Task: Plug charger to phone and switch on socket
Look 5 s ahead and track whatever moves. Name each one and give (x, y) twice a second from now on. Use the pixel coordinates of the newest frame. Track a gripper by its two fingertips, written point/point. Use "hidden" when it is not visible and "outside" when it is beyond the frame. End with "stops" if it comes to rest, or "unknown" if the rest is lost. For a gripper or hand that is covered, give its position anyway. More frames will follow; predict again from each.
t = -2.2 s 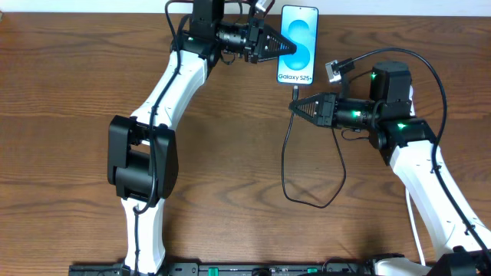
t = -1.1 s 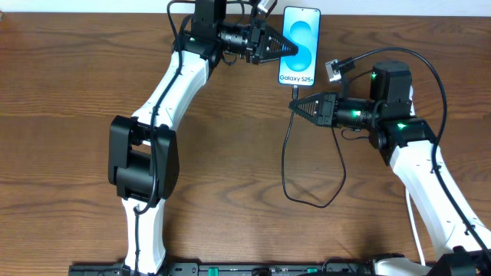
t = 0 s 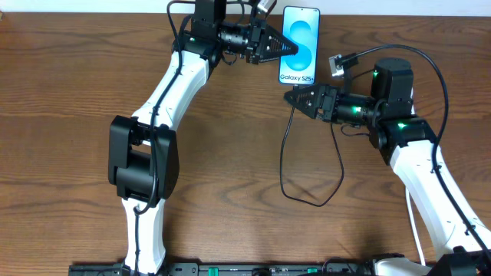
blue-screen Galaxy phone: (299, 45) (285, 69) (277, 90) (272, 111) (276, 123) (275, 123) (274, 125) stops
black charger cable: (328, 133) (326, 141) (328, 149) (331, 157) (336, 162) stops
robot's left gripper: (297, 49)/(297, 49) (284, 71)/(285, 70) (269, 98)/(270, 98) (268, 118)/(269, 117) (276, 127)/(277, 127) (274, 127)/(275, 127) (272, 128)/(275, 128) (261, 133)/(270, 131) (253, 132)/(275, 128) (200, 109)/(230, 104) (169, 84)/(204, 81)
robot's right gripper: (285, 96)/(299, 102) (290, 114)/(311, 123) (294, 120)/(319, 128) (296, 121)/(322, 128) (297, 121)/(324, 129) (298, 122)/(325, 130) (296, 123)/(323, 131) (297, 125)/(325, 133) (301, 132)/(331, 142) (318, 139)/(352, 152) (388, 96)/(425, 116)

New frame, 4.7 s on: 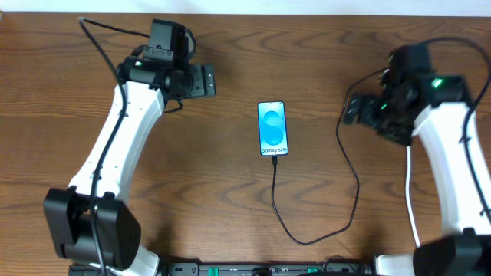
robot's right gripper: (350, 116)/(388, 132) (411, 99)/(444, 121) (436, 92)/(461, 120) (423, 93)/(444, 120) (416, 99)/(435, 127) (413, 100)/(431, 128) (412, 101)/(431, 129) (410, 100)/(429, 128) (408, 102)/(427, 129) (402, 107)/(423, 136) (398, 99)/(425, 127)

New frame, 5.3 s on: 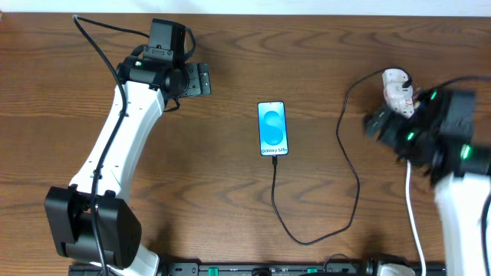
robot's left gripper: (167, 84)/(203, 81) (167, 84)/(203, 81) (167, 84)/(203, 81) (167, 84)/(203, 81) (167, 84)/(203, 81) (167, 84)/(203, 81) (167, 84)/(203, 81) (167, 84)/(203, 81) (167, 84)/(203, 81) (167, 88)/(202, 85) (161, 115)/(197, 115)
robot's right gripper: (362, 121)/(394, 140) (347, 149)/(380, 165) (349, 150)/(382, 167) (340, 149)/(375, 148) (338, 161)/(377, 151) (347, 158)/(387, 154) (350, 158)/(391, 155) stops

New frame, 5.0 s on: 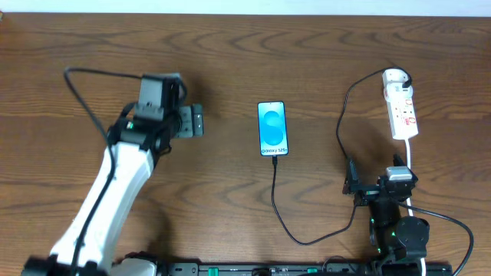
robot's left gripper: (161, 115)/(197, 115) (147, 145)/(183, 144) (158, 146)/(192, 153) (160, 146)/(194, 155) (159, 154)/(194, 163) (153, 157)/(189, 165) (150, 155)/(187, 163) (139, 155)/(178, 159) stops

